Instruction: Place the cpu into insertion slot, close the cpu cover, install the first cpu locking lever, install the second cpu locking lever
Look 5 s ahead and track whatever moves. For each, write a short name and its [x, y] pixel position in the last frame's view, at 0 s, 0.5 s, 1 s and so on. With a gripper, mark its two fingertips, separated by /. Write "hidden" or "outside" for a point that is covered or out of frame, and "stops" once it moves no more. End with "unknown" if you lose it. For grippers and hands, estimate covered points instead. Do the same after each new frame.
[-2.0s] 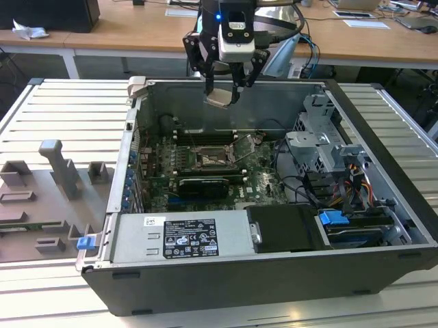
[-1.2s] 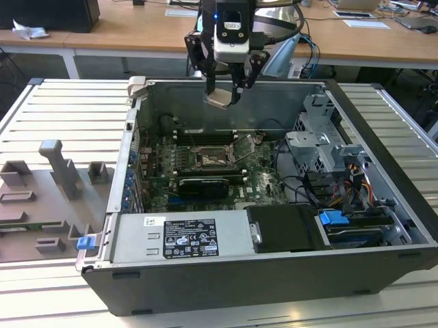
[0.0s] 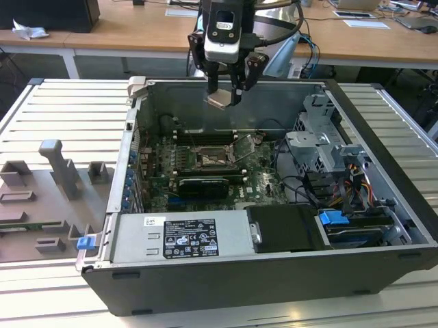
gripper: [234, 106]/[214, 96] [234, 106]/[215, 96] [234, 107]/[216, 96] [234, 107]/[217, 96] [234, 108]/[217, 97] [234, 109]/[218, 97] [233, 110]/[219, 98] [233, 112]/[219, 99] stops

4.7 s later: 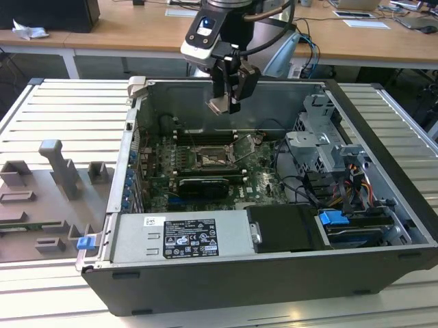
silver square CPU: [222, 105] [223, 105] [223, 107] [223, 108] [223, 109] [224, 110] [224, 111] [224, 113] [224, 114] stops
gripper: [233, 114]/[220, 101] [232, 116]/[221, 102] [232, 117]/[222, 103] [231, 118]/[223, 104] [231, 119]/[223, 105] [230, 120]/[224, 106] [230, 122]/[225, 107] [229, 123]/[225, 109] [228, 125]/[226, 111] stops

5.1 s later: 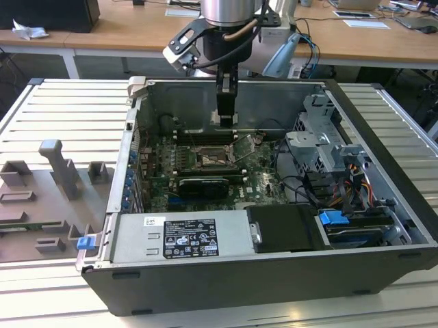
silver square CPU: [224, 118] [224, 120] [224, 121] [224, 122] [224, 123] [224, 124] [223, 126] [223, 129] [222, 132] [221, 135] [221, 137]
gripper: [227, 129]/[228, 114] [226, 130]/[228, 115] [226, 131]/[229, 116] [225, 132]/[229, 117] [225, 133]/[229, 118] [224, 133]/[230, 119] [224, 135]/[230, 121] [223, 137]/[230, 124] [222, 141]/[229, 127] [224, 145]/[227, 131] [224, 147]/[225, 132]

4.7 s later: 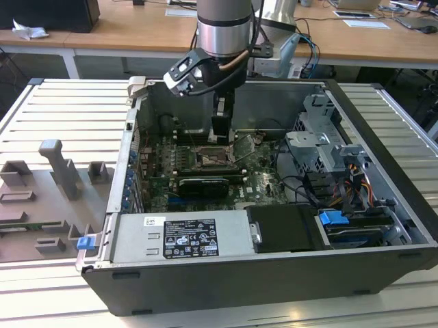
silver square CPU: [221, 137] [221, 138] [221, 139] [221, 141] [220, 144] [219, 146] [217, 147] [216, 149] [215, 151] stops
gripper: [224, 146]/[226, 131] [225, 147]/[224, 132] [225, 148]/[224, 134] [225, 150]/[223, 136] [224, 154]/[222, 140] [223, 156]/[220, 142] [220, 157]/[218, 143] [219, 159]/[216, 145] [218, 160]/[215, 146] stops

